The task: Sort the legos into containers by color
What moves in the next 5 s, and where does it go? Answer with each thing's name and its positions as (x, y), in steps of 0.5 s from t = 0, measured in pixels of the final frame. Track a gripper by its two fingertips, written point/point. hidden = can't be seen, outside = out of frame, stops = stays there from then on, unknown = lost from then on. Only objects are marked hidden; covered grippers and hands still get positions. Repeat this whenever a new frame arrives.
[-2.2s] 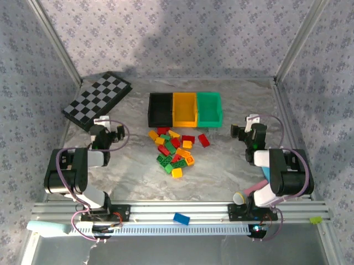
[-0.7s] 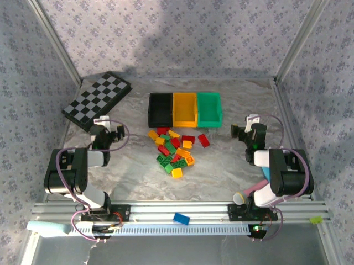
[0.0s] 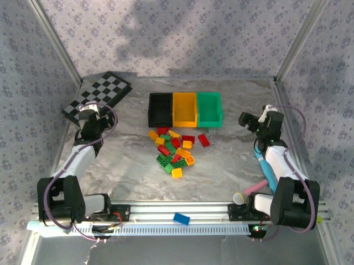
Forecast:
red rectangular brick: (204, 140) hidden hidden hidden hidden (204, 130) (211, 109) (208, 111) (206, 113) stops
robot's left gripper: (92, 119)/(111, 113) (100, 131)/(117, 124) (100, 132)/(117, 126) (101, 132)/(118, 125) (100, 132)/(117, 125) (100, 132)/(117, 125) (99, 132)/(117, 125) (99, 132)/(117, 125) (100, 132)/(117, 125) (118, 140)/(133, 134) (124, 154)/(138, 143)
robot's right gripper: (243, 115)/(261, 121) (210, 137)/(227, 138) (200, 145)/(212, 142) (201, 145)/(208, 143) (202, 144)/(207, 143) (205, 135)/(209, 134) (210, 116)/(214, 115) (204, 113)/(213, 112) (199, 120)/(209, 118) (200, 125)/(210, 123) (198, 124)/(207, 122)

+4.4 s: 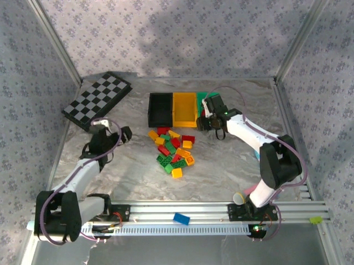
yellow rectangular brick: (153, 135) (153, 135) (153, 135) (153, 135) (153, 135) (153, 135) (153, 135) (152, 134) (153, 125) (154, 113) (158, 111)
robot's left gripper: (111, 136)/(127, 129) (123, 155)/(136, 145) (133, 151)/(147, 141) (142, 144)/(155, 135) (145, 139)/(156, 130) (144, 141)/(154, 132) (146, 139)/(153, 133) (147, 138)/(151, 135) (147, 127)/(150, 125) (149, 111)/(153, 109) (148, 110)/(158, 104)

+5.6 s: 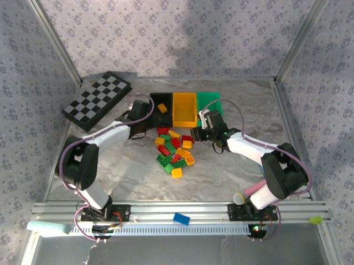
robot's left gripper: (147, 125)/(156, 120) (145, 128)/(154, 125) (143, 130)/(152, 127) (142, 131)/(152, 128) (142, 131)/(152, 128) (142, 131)/(152, 129) (142, 131)/(152, 129) (142, 131)/(152, 129) (142, 131)/(152, 129) (142, 131)/(152, 129) (143, 134)/(153, 132)
robot's right gripper: (193, 132)/(204, 129) (186, 135)/(196, 131) (174, 142)/(183, 137) (170, 147)/(176, 144) (168, 148)/(173, 144) (165, 151)/(171, 146) (169, 147)/(174, 143) (168, 150)/(174, 145) (169, 151)/(174, 147) (169, 145)/(173, 142) (179, 110)/(184, 108)

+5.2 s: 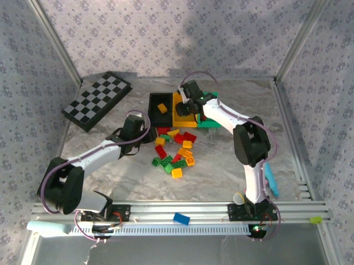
yellow square brick: (160, 141) (160, 141) hidden hidden hidden hidden (160, 117) hidden hidden hidden hidden
robot's left gripper: (144, 135)/(154, 132) (150, 140)/(160, 139) (154, 139)/(164, 139) (157, 143)/(164, 144) (157, 139)/(164, 141) (157, 115)/(164, 116) (152, 109)/(166, 111) (150, 113)/(165, 114) (154, 115)/(167, 115) stops
robot's right gripper: (179, 110)/(187, 108) (180, 117)/(189, 113) (184, 121)/(193, 117) (185, 122)/(194, 118) (185, 122)/(194, 119) (186, 126)/(195, 122) (188, 133)/(197, 129) (187, 143)/(196, 139) (186, 155)/(195, 150) (185, 161)/(194, 156) (186, 163)/(194, 159)

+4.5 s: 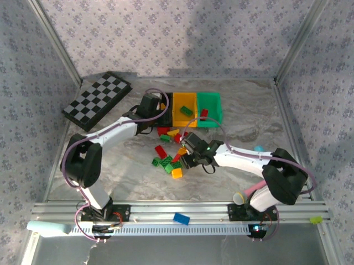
robot's left gripper: (155, 115)/(169, 114) (155, 116)/(168, 115) (150, 120)/(164, 118) (137, 125)/(150, 121) (131, 131)/(144, 126) (131, 131)/(144, 126) (143, 136)/(156, 134) (156, 142)/(168, 143) (154, 149)/(167, 150) (152, 151)/(165, 150) (158, 152)/(164, 151)
robot's right gripper: (185, 161)/(194, 156) (186, 163)/(194, 159) (187, 160)/(193, 157) (172, 135)/(178, 132) (160, 114)/(166, 112) (156, 108)/(164, 105) (163, 115)/(172, 111) (175, 121)/(184, 117) (183, 120)/(192, 117) stops

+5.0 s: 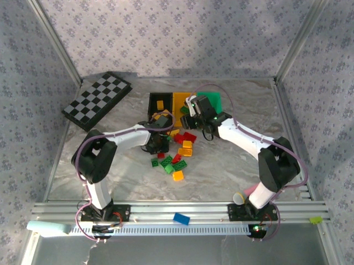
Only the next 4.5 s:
red rectangular brick: (161, 152) (164, 142) (179, 119) (197, 109) (210, 110) (211, 116) stops
robot's left gripper: (158, 152)/(164, 151) (162, 141)/(168, 141) (178, 117)/(183, 117) (198, 104)/(203, 104) (205, 102)/(215, 103) (195, 109)/(206, 110) (172, 116)/(184, 116) (149, 124)/(161, 122) (141, 129)/(153, 126) (141, 129)/(152, 126)
robot's right gripper: (184, 120)/(193, 117) (190, 121)/(199, 118) (206, 123)/(216, 122) (215, 126)/(225, 126) (216, 126)/(226, 127) (197, 142)/(206, 140) (182, 150)/(190, 146) (171, 136)/(180, 132) (171, 137)/(179, 132) (174, 141)/(181, 136)

